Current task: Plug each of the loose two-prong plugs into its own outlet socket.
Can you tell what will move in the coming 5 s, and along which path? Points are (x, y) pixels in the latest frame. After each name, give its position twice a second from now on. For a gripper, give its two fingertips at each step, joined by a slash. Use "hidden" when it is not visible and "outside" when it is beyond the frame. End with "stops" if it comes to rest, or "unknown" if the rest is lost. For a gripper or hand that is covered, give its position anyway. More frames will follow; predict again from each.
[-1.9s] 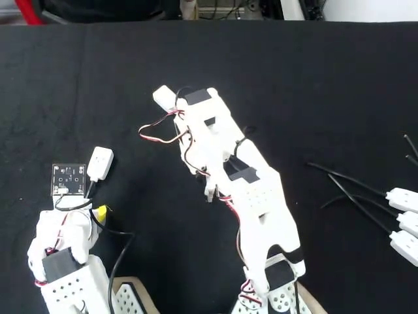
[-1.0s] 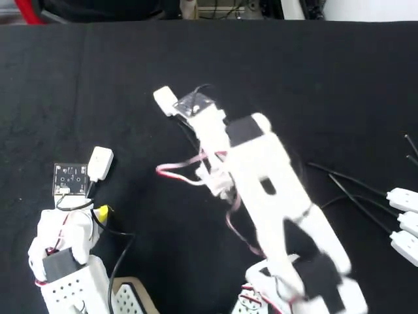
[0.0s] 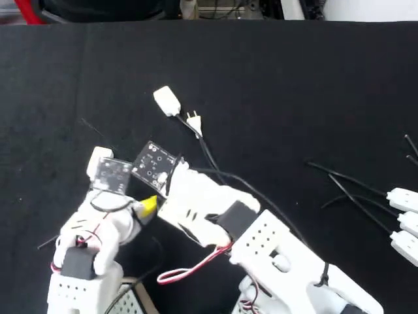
white two-prong plug with black cord: hidden hidden hidden hidden hidden hidden hidden hidden hidden (186, 155) (158, 177)
left gripper: (157, 196)/(134, 190) (159, 191)/(136, 186) (139, 182)/(126, 181) (133, 178)/(125, 177) (132, 177)/(126, 174) (132, 176)/(127, 172) (138, 181)/(128, 176) (144, 186)/(130, 181) (148, 190)/(129, 186) (140, 192)/(121, 188) (148, 178)/(140, 176)
right gripper: (148, 200)/(153, 192) (153, 196)/(159, 188) (145, 195)/(150, 188) (140, 196)/(145, 188) (137, 197)/(143, 189) (136, 197)/(141, 189) (139, 197)/(144, 189) (141, 197)/(147, 189) (149, 190)/(155, 183) (176, 157)/(184, 150) (151, 181)/(159, 171)

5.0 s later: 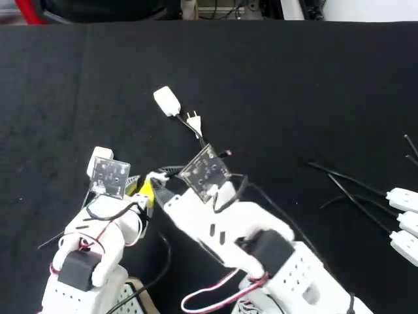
white two-prong plug with black cord: (158, 177) (152, 172) (163, 177) (181, 190) hidden hidden hidden hidden hidden hidden hidden
left gripper: (148, 178)/(140, 176) (144, 174)/(136, 169) (140, 164)/(125, 166) (70, 179)/(58, 181) (69, 186)/(59, 186) (69, 186)/(59, 186) (69, 186)/(59, 186) (69, 186)/(59, 186) (63, 186)/(53, 186) (56, 185)/(46, 186) (70, 163)/(54, 163)
right gripper: (151, 181)/(159, 171) (146, 175)/(154, 166) (154, 181)/(163, 172) (176, 195)/(184, 188) (187, 208)/(194, 201) (189, 212)/(196, 205) (191, 215)/(198, 208) (192, 218)/(199, 211) (206, 207)/(213, 201) (223, 192)/(231, 187) (235, 180)/(244, 176)

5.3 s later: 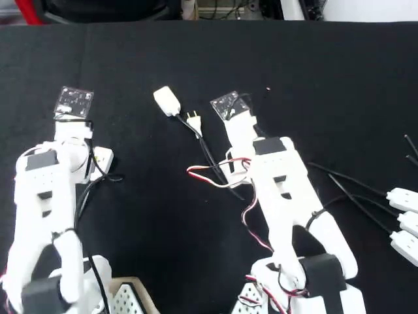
white outlet socket with black cord: (100, 164) (100, 164) (100, 164) (100, 167) (100, 172) (99, 176) (135, 192) (147, 196) (137, 188) (134, 185) (134, 185)
left gripper: (91, 156)/(75, 154) (125, 162)/(100, 158) (118, 159)/(93, 156) (114, 163)/(90, 159) (112, 170)/(89, 165) (111, 178)/(89, 171) (150, 192)/(130, 182) (165, 202)/(142, 186) (147, 192)/(129, 177) (131, 194)/(113, 182) (117, 200)/(97, 192)
right gripper: (236, 181)/(245, 176) (235, 179)/(244, 175) (235, 179)/(244, 175) (234, 179)/(244, 175) (234, 179)/(244, 175) (234, 179)/(244, 175) (239, 177)/(248, 172) (241, 175)/(250, 171) (241, 175)/(250, 171) (219, 177)/(227, 172) (190, 179)/(198, 173)

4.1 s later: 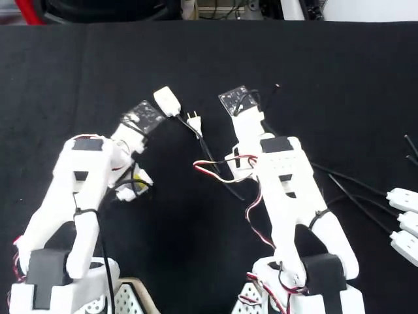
white outlet socket with black cord: (135, 186) (134, 185) (134, 185) (133, 184) (133, 185) (132, 186) (130, 188) (127, 189) stops
left gripper: (142, 190)/(125, 174) (128, 195)/(110, 184) (114, 201)/(94, 194) (100, 206)/(78, 204) (94, 207)/(76, 204) (88, 207)/(74, 205) stops
right gripper: (241, 175)/(250, 171) (213, 177)/(221, 172) (185, 180)/(193, 173) (157, 182)/(164, 175) (147, 183)/(154, 176) (137, 184)/(145, 177) (132, 187)/(140, 180) (129, 190)/(137, 182) (125, 192)/(133, 185) stops

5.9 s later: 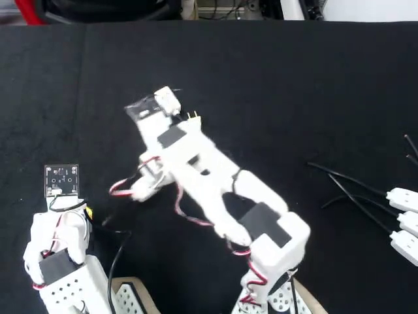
white outlet socket with black cord: (147, 186) (160, 186) (174, 186) (172, 188) (170, 188) (171, 186) (195, 188) (315, 169) (354, 181) (357, 185) (358, 185)
white two-prong plug with black cord: hidden hidden (190, 178) hidden hidden hidden hidden hidden hidden hidden (377, 188)
left gripper: (88, 207)/(74, 205) (88, 207)/(74, 205) (88, 207)/(74, 205) (88, 207)/(74, 205) (88, 207)/(74, 205) (88, 207)/(74, 205) (88, 207)/(74, 205) (88, 207)/(74, 205) (91, 207)/(77, 204) (91, 202)/(77, 200) (90, 199)/(75, 198)
right gripper: (148, 187)/(156, 179) (173, 188)/(184, 175) (199, 188)/(212, 170) (166, 192)/(184, 178) (164, 190)/(182, 181) (164, 185)/(180, 180) (188, 186)/(202, 181) (313, 169)/(328, 169) (350, 180)/(364, 184) (349, 198)/(370, 201) (340, 215)/(360, 220)

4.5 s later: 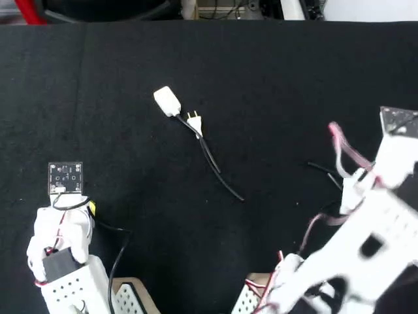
left gripper: (91, 202)/(77, 200) (90, 199)/(75, 198) (89, 198)/(74, 197) (89, 199)/(74, 197) (91, 200)/(75, 198) (89, 201)/(74, 199) (88, 175)/(67, 177) (123, 133)/(85, 131) (165, 100)/(136, 101) (176, 92)/(147, 98) (179, 93)/(152, 102)
right gripper: (349, 198)/(370, 201) (340, 215)/(360, 220) (344, 219)/(364, 225) (357, 214)/(376, 221) (312, 171)/(333, 172) (263, 170)/(284, 165) (252, 170)/(272, 166) (255, 161)/(276, 160) (258, 163)/(278, 162) (255, 165)/(276, 163) (254, 166)/(275, 164)

